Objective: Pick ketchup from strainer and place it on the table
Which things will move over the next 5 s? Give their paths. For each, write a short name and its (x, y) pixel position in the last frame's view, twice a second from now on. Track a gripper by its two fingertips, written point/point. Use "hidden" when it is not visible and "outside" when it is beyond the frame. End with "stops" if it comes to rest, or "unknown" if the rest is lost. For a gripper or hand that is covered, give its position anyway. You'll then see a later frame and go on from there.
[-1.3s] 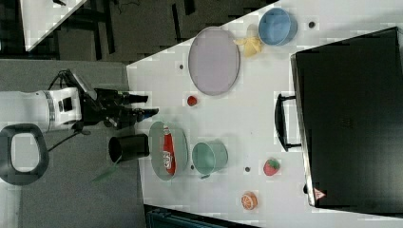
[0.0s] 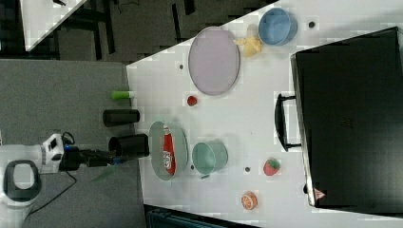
red ketchup bottle: (169, 152) (169, 152) (169, 152) (169, 151) (168, 151) (165, 149) (146, 150) (120, 148) (148, 119) (175, 91) (195, 89)
black robot gripper: (121, 161)/(115, 154) (130, 161)/(122, 159) (148, 161)/(140, 161) (166, 161)/(159, 160) (175, 160)/(168, 159) (175, 158)/(168, 157) (154, 159)/(146, 158) (126, 159)/(117, 156) (154, 133)/(144, 128) (183, 106)/(172, 100) (203, 105)/(193, 99)

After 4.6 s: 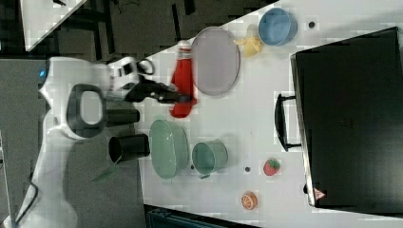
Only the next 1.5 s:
red ketchup bottle: (183, 83) (200, 92) (218, 101) (233, 110)
black robot gripper: (191, 99)/(179, 93) (208, 107)/(198, 101) (226, 116)/(216, 110) (241, 123)/(232, 118)

